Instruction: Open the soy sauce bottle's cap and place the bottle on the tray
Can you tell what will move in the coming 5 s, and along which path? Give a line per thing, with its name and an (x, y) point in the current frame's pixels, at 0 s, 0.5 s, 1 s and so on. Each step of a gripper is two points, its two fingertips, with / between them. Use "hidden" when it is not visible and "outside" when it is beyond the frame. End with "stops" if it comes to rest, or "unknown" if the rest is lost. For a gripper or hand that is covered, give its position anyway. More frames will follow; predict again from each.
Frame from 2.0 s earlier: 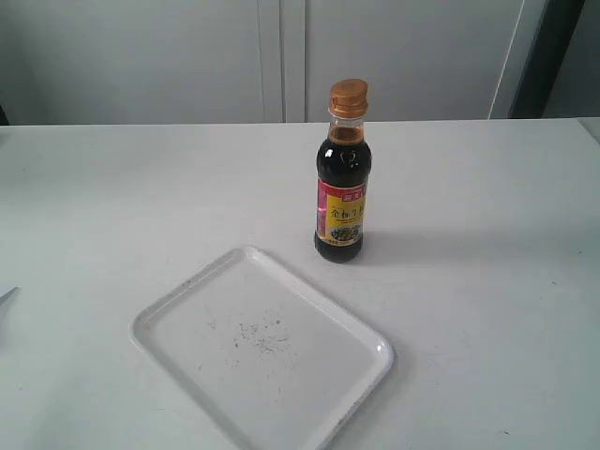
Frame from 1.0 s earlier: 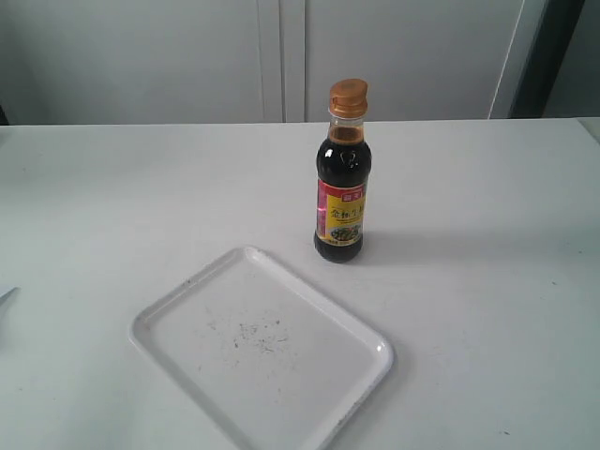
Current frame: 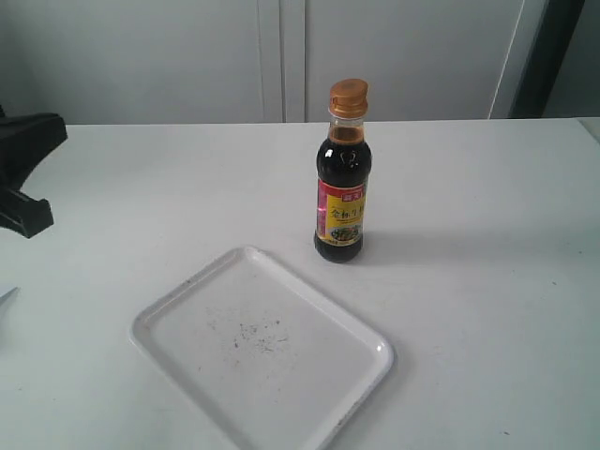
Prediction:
robot's left gripper: (63, 121)/(66, 122) (187, 142)/(198, 151) (209, 145)/(258, 195) (247, 157)/(296, 204) (269, 163)/(313, 205) (283, 164)/(325, 203) (316, 148)/(358, 190) (326, 148)/(367, 187) (340, 148)/(382, 186) (341, 151)/(384, 186) (339, 148)/(383, 180)

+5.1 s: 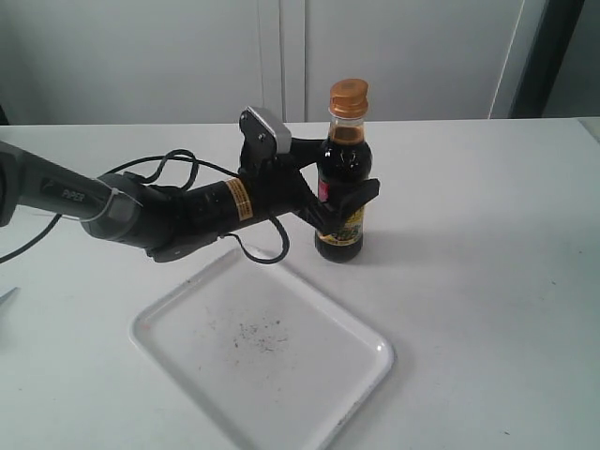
robot's right gripper: outside outside outside outside outside outside outside (539, 20)/(539, 20) (430, 85)/(430, 84) (390, 78)/(390, 77) (365, 87)/(365, 87)

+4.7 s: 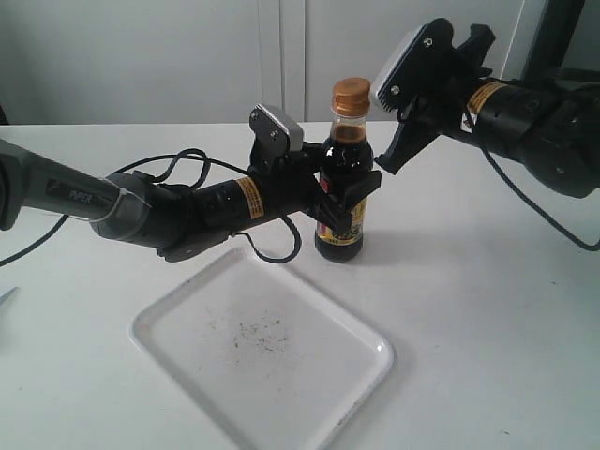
soy sauce bottle with orange flip cap: (345, 174) (344, 174) (343, 174) (344, 174) (344, 174) (342, 171) (339, 166) (330, 158) (311, 145) (266, 180) (239, 212)
robot's left gripper: (350, 153)/(385, 176) (350, 153)/(385, 176) (350, 153)/(385, 176) (349, 153)/(384, 176) (349, 153)/(384, 176) (350, 151)/(385, 174) (347, 141)/(384, 166) (339, 128)/(376, 162) (321, 116)/(361, 155) (284, 161)/(325, 204) (240, 187)/(282, 230)
robot's right gripper: (378, 85)/(378, 85) (359, 88)/(359, 88) (362, 80)/(362, 80) (320, 54)/(320, 54) (380, 26)/(380, 26) (472, 86)/(472, 86) (515, 124)/(516, 123) (502, 136)/(502, 136) (484, 126)/(484, 126) (476, 152)/(476, 152) (448, 194)/(448, 194)

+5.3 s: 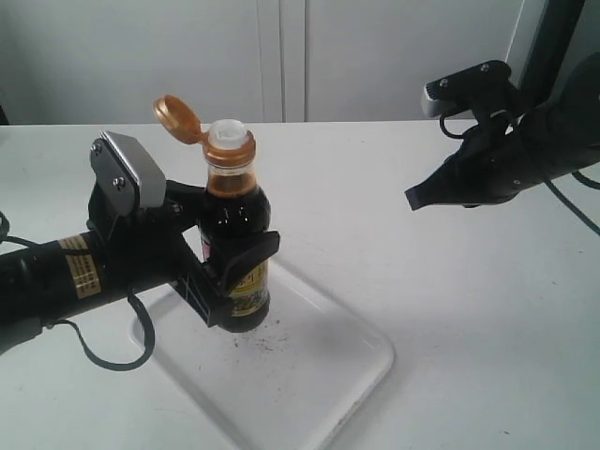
soy sauce bottle with orange flip cap: (235, 226) (237, 244) (236, 254) (233, 261) stops
robot's left gripper: (242, 195)/(283, 233) (247, 222)/(286, 262) (247, 226)/(287, 265) (235, 237)/(286, 294) (215, 206)/(272, 262) (204, 161)/(265, 220) (169, 93)/(241, 158) outside (78, 61)/(83, 63) outside outside
robot's right gripper: (437, 193)/(437, 193) (434, 201)/(434, 201) (433, 205)/(433, 205) (433, 207)/(433, 207) (433, 209)/(433, 209) (433, 209)/(433, 209) (433, 208)/(433, 208) (432, 199)/(432, 199) (426, 174)/(426, 174) (500, 208)/(500, 208) (550, 188)/(550, 188)

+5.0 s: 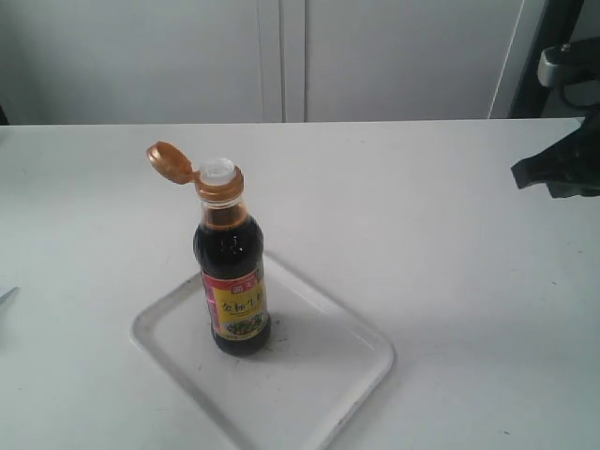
robot's right gripper: (550, 188)/(550, 188) (598, 159)/(598, 159) outside outside outside stops

